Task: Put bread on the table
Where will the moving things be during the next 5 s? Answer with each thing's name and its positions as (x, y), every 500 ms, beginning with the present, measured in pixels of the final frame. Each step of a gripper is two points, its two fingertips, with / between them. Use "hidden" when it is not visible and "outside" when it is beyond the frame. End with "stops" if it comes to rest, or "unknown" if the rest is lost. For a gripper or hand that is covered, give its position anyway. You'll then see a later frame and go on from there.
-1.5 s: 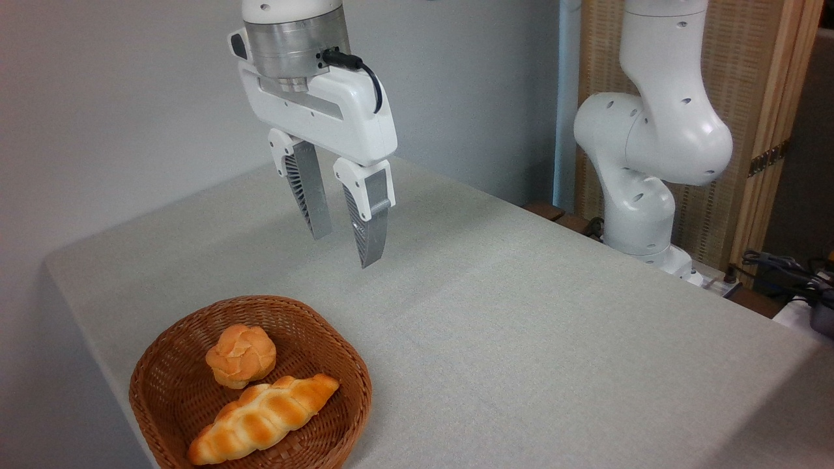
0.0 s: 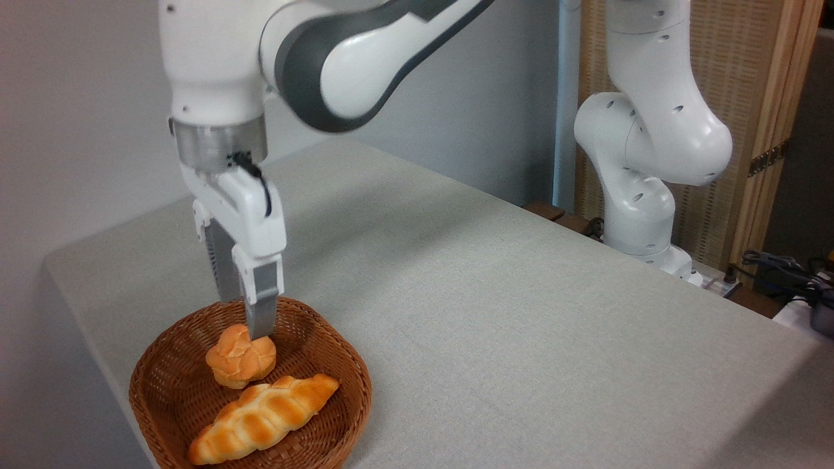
round bread roll: (241, 356) (241, 356) (240, 353) (238, 353) (235, 357) (235, 357) (228, 354) (239, 328) (323, 276) (382, 273) (387, 281)
robot gripper: (232, 304)/(262, 335) (225, 343)/(250, 369) (226, 347)/(250, 372) (227, 347)/(246, 371) (224, 347)/(235, 360) (225, 349)/(233, 358) (219, 345)/(225, 354) (227, 314)/(235, 325) (309, 264)/(317, 273) (369, 265)/(375, 274) (374, 275)/(380, 283)

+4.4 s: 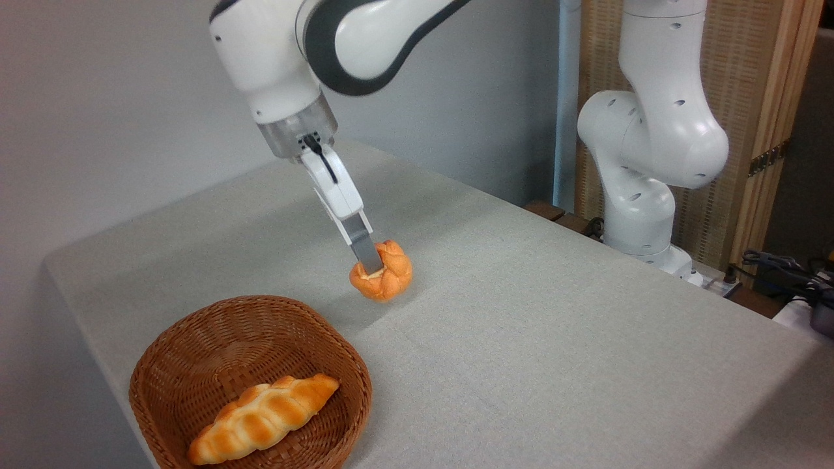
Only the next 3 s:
robot gripper: (367, 263)/(374, 272) (373, 273)/(379, 281) (355, 261)/(375, 283) (306, 238)/(347, 266) (304, 206)/(352, 233) (308, 216)/(357, 242) (313, 224)/(360, 249)

